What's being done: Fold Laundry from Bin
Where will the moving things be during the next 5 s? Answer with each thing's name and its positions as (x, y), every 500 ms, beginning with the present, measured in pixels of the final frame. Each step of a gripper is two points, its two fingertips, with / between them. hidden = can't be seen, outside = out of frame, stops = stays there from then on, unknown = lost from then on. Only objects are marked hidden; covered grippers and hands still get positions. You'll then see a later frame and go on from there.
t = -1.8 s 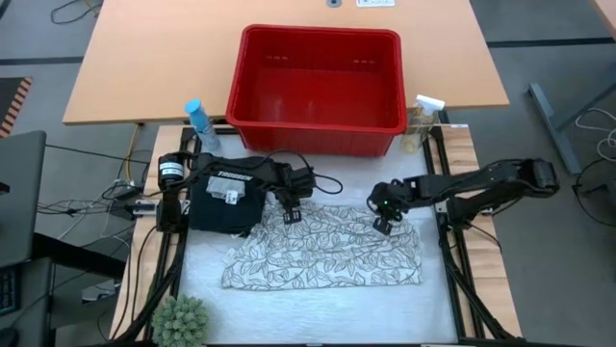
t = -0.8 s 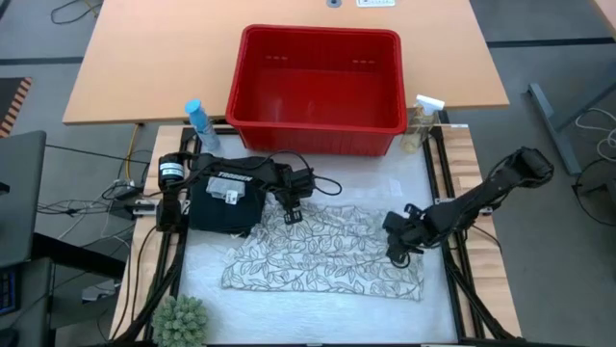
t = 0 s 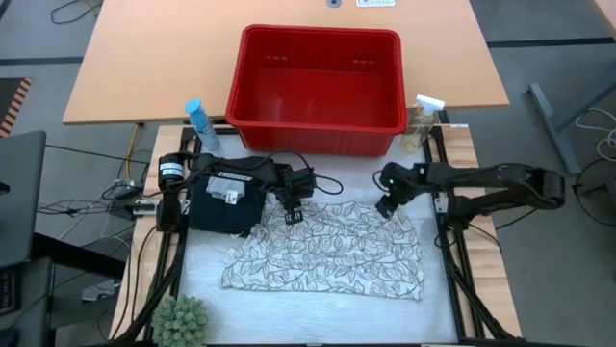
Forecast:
white leaf-print garment: (327, 251) (327, 248) (328, 246) (328, 244) (329, 241) (332, 239) (335, 237) stops
robot's left gripper: (298, 204)/(298, 205) (296, 204)/(297, 206) (293, 198)/(294, 199) (302, 192)/(302, 193) (302, 193)/(302, 193) (308, 190)/(308, 191) (309, 182)/(310, 183) (308, 173)/(310, 182) (282, 179)/(285, 187) (284, 184)/(286, 193) (283, 183)/(283, 184)
robot's right gripper: (380, 208)/(384, 202) (382, 212)/(389, 206) (393, 196)/(395, 195) (380, 185)/(390, 181) (374, 182)/(383, 178) (383, 184)/(383, 184) (399, 182)/(400, 182) stops

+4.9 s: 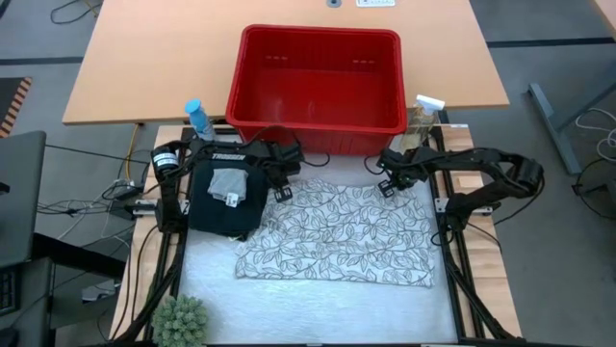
robot's left gripper: (283, 183)/(283, 184) (285, 177)/(285, 177) (294, 175)/(294, 176) (289, 163)/(292, 170) (289, 167)/(292, 176) (293, 195)/(295, 200) (297, 188)/(299, 191) (288, 181)/(291, 188) (287, 182)/(289, 189) (290, 181)/(290, 181) (285, 186)/(285, 186)
robot's right gripper: (399, 184)/(400, 184) (401, 180)/(402, 180) (414, 179)/(414, 179) (413, 179)/(413, 179) (412, 179)/(413, 179) (411, 180)/(411, 180) (410, 180)/(411, 180) (410, 181)/(410, 180) (408, 181)/(409, 181) (408, 179)/(408, 179) (414, 178)/(414, 178)

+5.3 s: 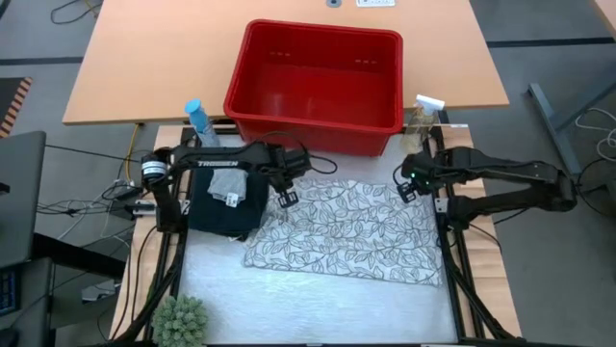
white leaf-print garment: (346, 230) (346, 235) (345, 244) (345, 249) stops
robot's left gripper: (287, 184)/(287, 184) (283, 190)/(283, 190) (283, 199)/(283, 199) (280, 209)/(280, 209) (278, 222)/(278, 222) (283, 235)/(283, 236) (277, 242)/(278, 251) (303, 243)/(304, 252) (298, 242)/(298, 250) (293, 244)/(294, 252) (293, 248)/(293, 250)
robot's right gripper: (416, 186)/(417, 186) (414, 200)/(414, 200) (416, 217)/(417, 217) (419, 231)/(420, 231) (420, 245)/(421, 245) (415, 255)/(417, 253) (417, 265)/(424, 259) (407, 265)/(414, 255) (380, 257)/(384, 246) (364, 262)/(367, 251) (362, 258)/(365, 250)

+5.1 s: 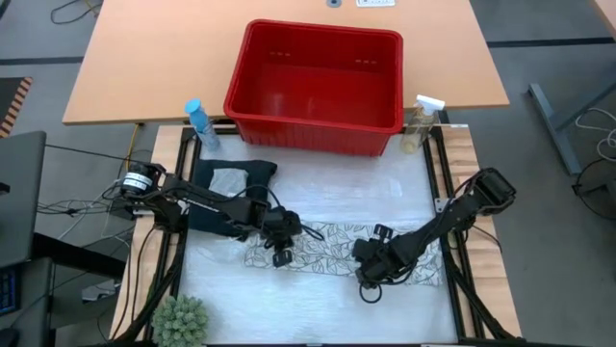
robot's left gripper: (294, 246)/(294, 246) (295, 242)/(295, 250) (292, 245)/(294, 255) (285, 265)/(286, 270) (282, 270)/(282, 273) (295, 257)/(295, 260) (279, 212)/(280, 216) (267, 206)/(268, 210) (256, 213)/(255, 216) (266, 217)/(266, 220) (273, 218)/(273, 224)
robot's right gripper: (363, 258)/(365, 251) (363, 259)/(366, 252) (365, 262)/(367, 255) (363, 262)/(366, 255) (352, 265)/(353, 258) (332, 266)/(333, 259) (306, 244)/(305, 237) (296, 205)/(295, 199) (334, 238)/(334, 233) (398, 274)/(400, 267) (404, 279)/(407, 266)

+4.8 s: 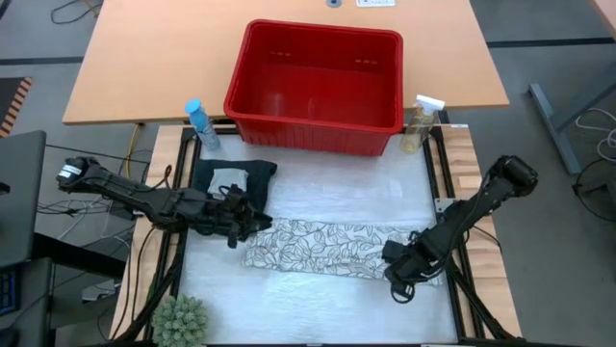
robot's left gripper: (272, 219)/(272, 224) (274, 217)/(273, 223) (274, 217)/(273, 223) (280, 219)/(280, 225) (295, 237)/(295, 243) (297, 241)/(299, 248) (296, 240)/(298, 247) (295, 252)/(298, 259) (291, 253)/(293, 260) stops
robot's right gripper: (402, 277)/(406, 267) (404, 279)/(407, 268) (407, 288)/(409, 277) (409, 291)/(411, 281) (406, 291)/(408, 281) (409, 283)/(411, 275) (413, 282)/(414, 281) (414, 288)/(415, 285) (416, 293)/(417, 290) (428, 299)/(430, 290) (413, 299)/(416, 291)

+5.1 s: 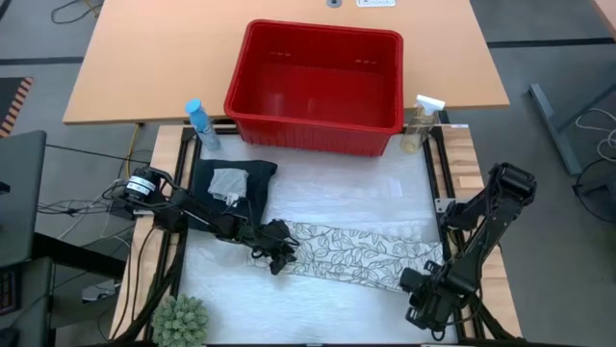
white leaf-print garment: (346, 255) (346, 255) (346, 257) (343, 258) (340, 259) (336, 261) stops
robot's left gripper: (288, 255)/(290, 262) (288, 256)/(290, 263) (286, 258)/(288, 266) (284, 261)/(286, 268) (283, 261)/(285, 268) (283, 260)/(285, 267) (279, 237)/(283, 243) (262, 249)/(266, 256) (255, 270)/(259, 277) (257, 296)/(257, 305) (257, 268)/(259, 278)
robot's right gripper: (411, 302)/(414, 295) (415, 295)/(418, 289) (428, 288)/(430, 286) (414, 294)/(416, 292) (406, 277)/(407, 276) (411, 272)/(414, 271) (391, 276)/(393, 275) (387, 284)/(389, 282) (393, 282)/(395, 280) (392, 275)/(393, 273) (388, 279)/(390, 277)

